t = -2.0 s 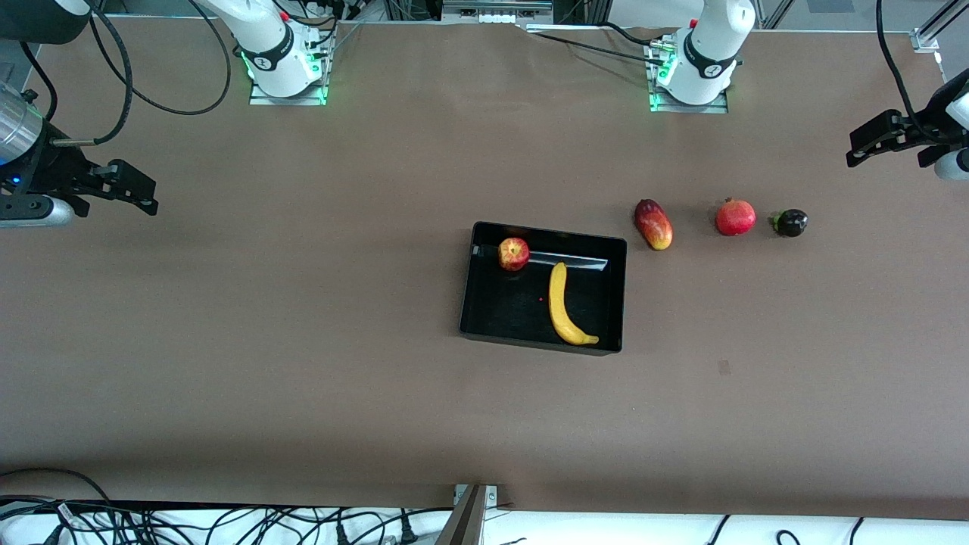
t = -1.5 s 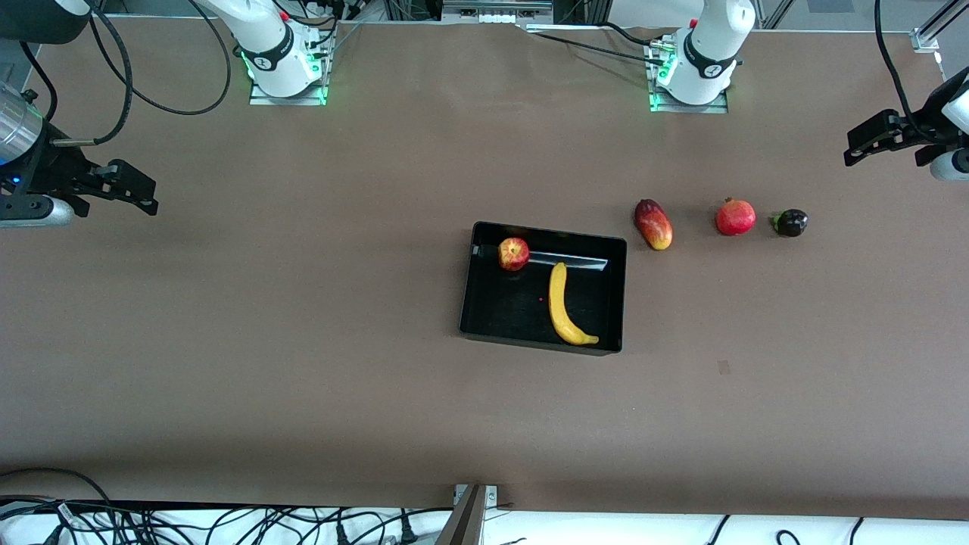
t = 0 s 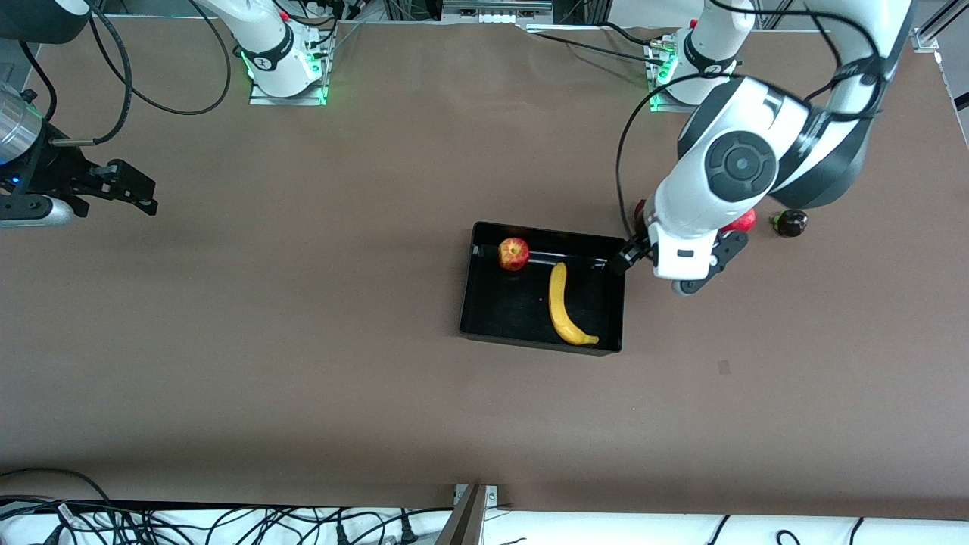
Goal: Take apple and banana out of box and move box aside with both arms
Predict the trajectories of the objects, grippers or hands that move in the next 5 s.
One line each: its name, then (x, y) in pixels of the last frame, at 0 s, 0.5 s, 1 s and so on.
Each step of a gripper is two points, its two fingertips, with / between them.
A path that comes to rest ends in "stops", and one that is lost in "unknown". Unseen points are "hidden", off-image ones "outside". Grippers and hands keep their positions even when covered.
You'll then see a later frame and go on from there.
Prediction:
red-yellow apple: (513, 253) (513, 253) hidden hidden hidden hidden hidden (682, 279) (749, 319) (739, 333) (739, 333)
robot's left gripper: (620, 261)/(656, 228) (555, 270)/(589, 242) (513, 258)/(551, 242) (491, 252)/(530, 241) (493, 258)/(527, 249) (497, 259)/(523, 252) (545, 252)/(573, 242) (672, 286)/(704, 280) (738, 326)/(768, 325) (728, 342)/(757, 342) (717, 333)/(760, 330)

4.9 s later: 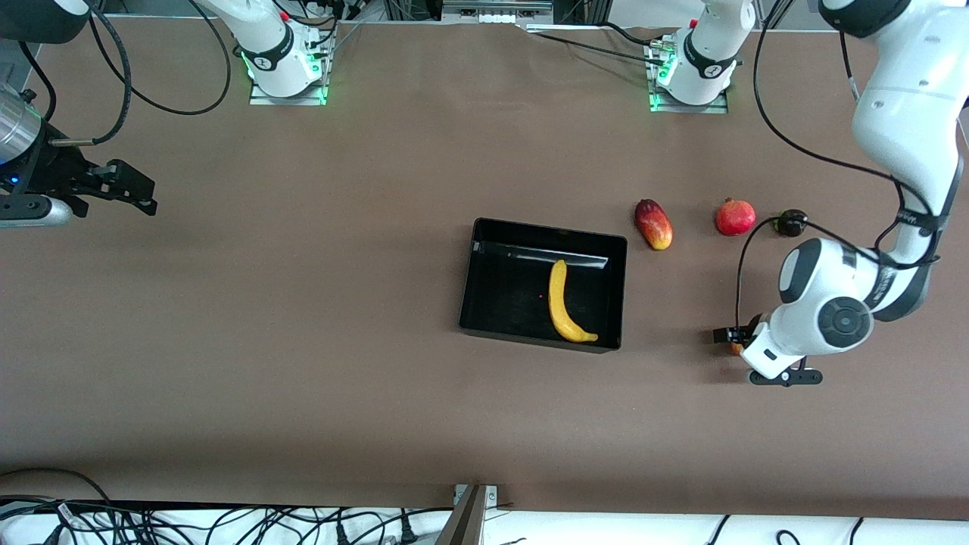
yellow banana: (565, 304) (565, 304) (565, 304) (565, 304) (565, 304) (571, 299) (594, 276) (617, 254) (738, 288) (830, 331) (808, 353)
robot's left gripper: (723, 339)/(765, 337) (639, 307)/(684, 294) (558, 308)/(595, 291) (551, 310)/(586, 292) (534, 308)/(569, 290) (539, 306)/(561, 294) (553, 294)/(565, 287) (594, 258)/(609, 252) (744, 280)/(761, 277) (807, 331)/(824, 330) (785, 352)/(800, 352)
robot's right gripper: (88, 211)/(151, 210) (88, 211)/(151, 210) (88, 211)/(151, 210) (88, 211)/(151, 210) (88, 211)/(151, 210) (88, 211)/(151, 210) (88, 211)/(151, 210) (88, 211)/(151, 210) (96, 212)/(159, 209) (190, 232)/(247, 223) (298, 254)/(348, 247)

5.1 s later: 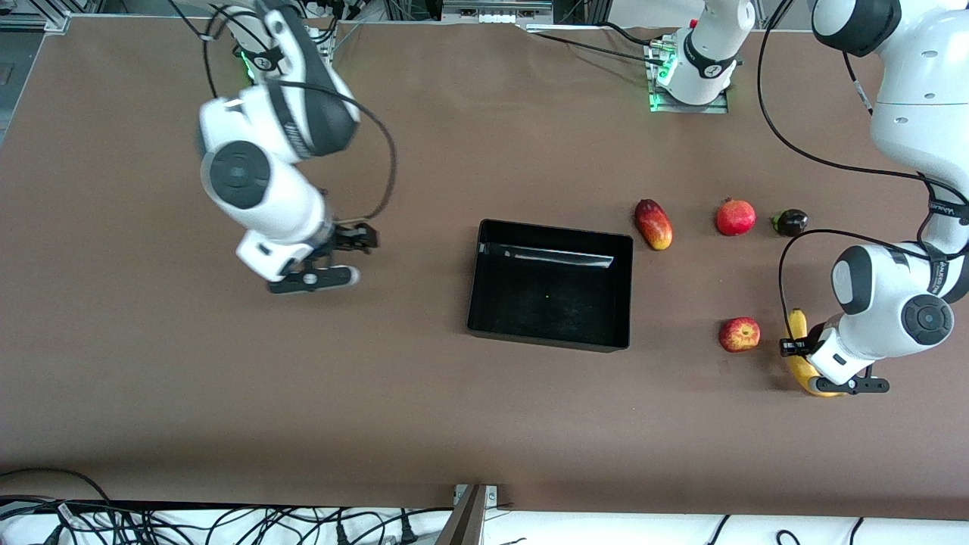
black plastic box: (551, 285) (551, 285) (546, 286) (541, 288) (511, 291) (383, 298) (284, 295) (262, 286) stops
robot's left gripper: (785, 353)/(800, 353) (776, 348)/(814, 348) (826, 301)/(878, 298) (805, 249)/(862, 242) (833, 182)/(896, 173) (816, 141)/(876, 136) (836, 121)/(897, 121) (836, 119)/(897, 121) (834, 121)/(895, 123) (830, 128)/(890, 130) (835, 135)/(898, 135)
robot's right gripper: (316, 255)/(365, 249) (422, 259)/(465, 263) (445, 260)/(485, 264) (463, 266)/(477, 267) (450, 276)/(452, 276) (293, 300)/(296, 300) (201, 289)/(203, 288) (192, 278)/(194, 278) (189, 274)/(204, 274) (171, 285)/(214, 280) (158, 256)/(210, 251)

